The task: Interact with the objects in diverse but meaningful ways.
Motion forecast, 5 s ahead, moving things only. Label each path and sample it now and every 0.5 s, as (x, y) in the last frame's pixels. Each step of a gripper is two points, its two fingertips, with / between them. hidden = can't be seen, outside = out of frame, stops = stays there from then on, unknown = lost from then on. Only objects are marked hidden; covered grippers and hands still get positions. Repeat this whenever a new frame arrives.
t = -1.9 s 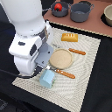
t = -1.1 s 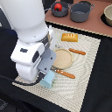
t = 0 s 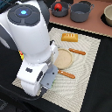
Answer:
light blue milk carton: (47, 79) (47, 79) (47, 79) (47, 79) (47, 79) hidden hidden hidden hidden (52, 41) (50, 39)
gripper: (42, 86)/(51, 71) (41, 85)/(49, 70) (41, 86)/(49, 71) (42, 84)/(48, 73) (42, 83)/(48, 74) (41, 76)/(47, 65) (38, 66)/(44, 56) (36, 60)/(42, 50) (38, 53)/(44, 44) (46, 46)/(50, 37) (47, 41)/(50, 32)

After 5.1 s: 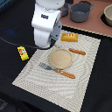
light blue milk carton: (50, 38) (43, 35) (42, 30) (42, 27) (43, 28) (42, 31) stops
gripper: (46, 40)/(49, 32) (40, 37)/(43, 29) (37, 33)/(39, 27) (41, 29)/(43, 23) (41, 31)/(43, 25) (40, 30)/(45, 22) (34, 20)/(42, 12) (24, 24)/(35, 16) (13, 40)/(27, 31) (10, 47)/(26, 41) (12, 50)/(27, 46)

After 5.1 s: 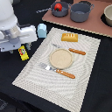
yellow snack packet: (23, 53) (22, 53) (19, 53) (19, 51) (26, 45) (30, 49) (35, 55) (39, 61) (39, 64) (39, 67) (38, 69)
gripper: (12, 50)/(27, 47) (12, 53)/(27, 51) (14, 53)/(23, 52) (16, 52)/(22, 51) (22, 45)/(28, 44) (27, 46)/(34, 45) (32, 53)/(39, 52) (35, 60)/(42, 59) (36, 63)/(43, 62) (35, 67)/(42, 65) (35, 68)/(42, 67)

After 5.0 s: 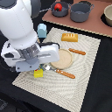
yellow snack packet: (38, 69) (39, 70) (40, 75) (42, 80) (45, 80) (48, 80) stops
gripper: (35, 68)/(42, 67) (35, 69)/(42, 68) (36, 74)/(44, 73) (39, 80)/(46, 79) (43, 79)/(50, 77) (42, 82)/(56, 77) (46, 79)/(65, 73) (55, 65)/(73, 58) (62, 57)/(78, 49) (68, 55)/(78, 43) (67, 52)/(74, 40)

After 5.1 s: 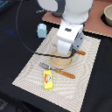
gripper: (67, 51)/(73, 40) (67, 47)/(72, 35) (69, 41)/(74, 31) (70, 37)/(74, 27) (71, 36)/(74, 26) (72, 36)/(75, 27) (73, 37)/(76, 27) (72, 39)/(75, 29) (69, 41)/(71, 31) (69, 40)/(71, 33) (70, 41)/(72, 35)

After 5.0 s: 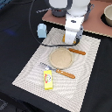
toy bread loaf: (71, 39) (69, 42) (65, 43) (59, 45) (53, 48) (50, 49) (49, 48) (48, 48) (46, 49) (43, 51) (42, 51)
gripper: (70, 41)/(72, 35) (67, 43)/(69, 37) (61, 45)/(64, 38) (52, 47)/(57, 41) (47, 50)/(52, 44) (43, 50)/(48, 44) (43, 50)/(48, 44) (43, 50)/(48, 44) (40, 50)/(45, 44) (37, 52)/(43, 46) (36, 52)/(42, 46)

